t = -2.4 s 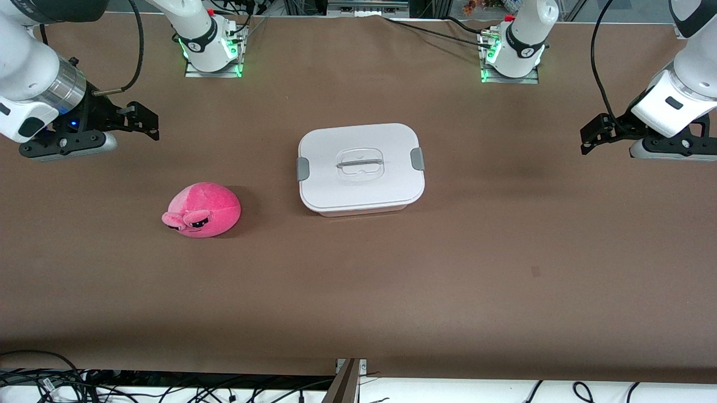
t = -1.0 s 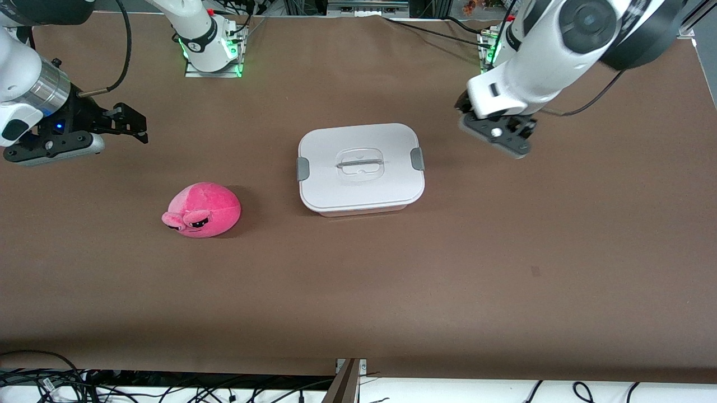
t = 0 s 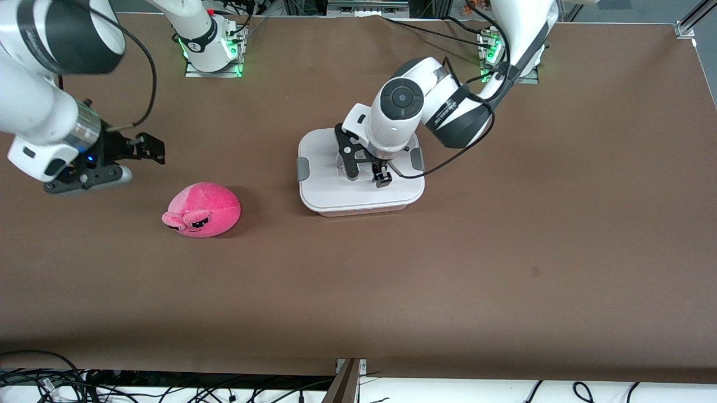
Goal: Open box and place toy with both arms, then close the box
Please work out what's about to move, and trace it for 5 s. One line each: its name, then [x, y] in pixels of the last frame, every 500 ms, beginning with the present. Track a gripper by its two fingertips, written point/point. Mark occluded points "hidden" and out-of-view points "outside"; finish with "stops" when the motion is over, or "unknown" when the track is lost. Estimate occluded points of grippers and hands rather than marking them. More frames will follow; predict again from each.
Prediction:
white box lid with handle: [361, 167] [361, 169] [364, 159] [412, 152] [510, 167] [558, 178] [571, 184] [585, 191] stops
pink plush toy: [203, 209] [203, 209] [204, 209] [206, 210] [208, 213] [230, 203] [266, 186] [301, 168] [321, 166] [332, 171] [337, 178]
robot's left gripper: [368, 152]/[376, 179] [362, 163]/[363, 166] [362, 157]/[362, 160] [393, 134]/[394, 136] [503, 158]/[504, 161] [593, 180]/[593, 183] [593, 187]/[594, 190] stops
robot's right gripper: [121, 170]/[162, 162] [157, 197]/[192, 191] [173, 203]/[205, 197] [185, 204]/[205, 201] [194, 204]/[196, 204] [201, 203]/[204, 202] [233, 180]/[235, 178] [293, 156]/[294, 153] [332, 146]/[332, 144] [329, 159]/[329, 156] [335, 178]/[335, 172]

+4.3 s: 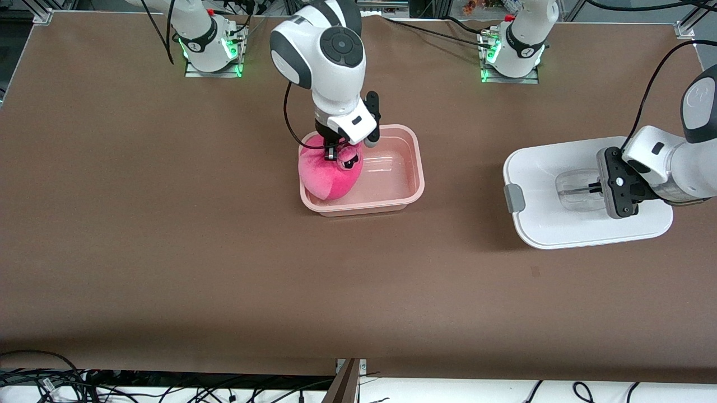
white box lid with handle: [588, 193] [587, 193] [586, 192] [577, 190] [545, 185] [492, 176] [419, 168] [367, 166] [359, 167] stops
pink plush toy: [330, 169] [336, 175] [343, 179] [354, 178] [361, 177] [362, 176] hidden hidden hidden hidden hidden
robot's left gripper: [594, 188]/[595, 191] [594, 188]/[594, 191] [591, 187]/[592, 190] [585, 186]/[586, 189] [564, 183]/[565, 186] [510, 172]/[510, 175] [419, 161]/[419, 164] [361, 159]/[361, 162] stops
robot's right gripper: [329, 155]/[329, 152] [333, 171]/[333, 168] [339, 190]/[340, 169] [353, 195]/[358, 168] [364, 198]/[371, 172] [323, 194]/[340, 164] [207, 200]/[241, 171] [140, 185]/[178, 161] [129, 173]/[169, 157] [124, 171]/[166, 158] [111, 170]/[152, 157]

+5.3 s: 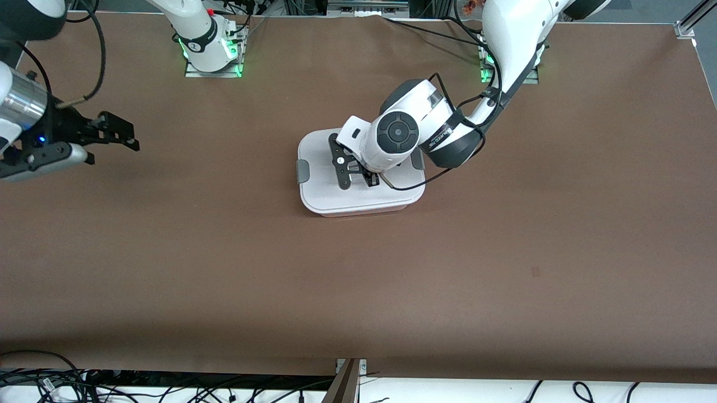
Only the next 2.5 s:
robot's left gripper: [362, 164]/[363, 166] [364, 160]/[368, 173] [403, 136]/[423, 167] [537, 164]/[579, 186] [593, 156]/[640, 168] [587, 144]/[633, 145]
robot's right gripper: [96, 160]/[137, 148] [91, 134]/[134, 123] [83, 138]/[127, 128] [76, 142]/[121, 133] [75, 144]/[120, 136] [69, 144]/[114, 137]

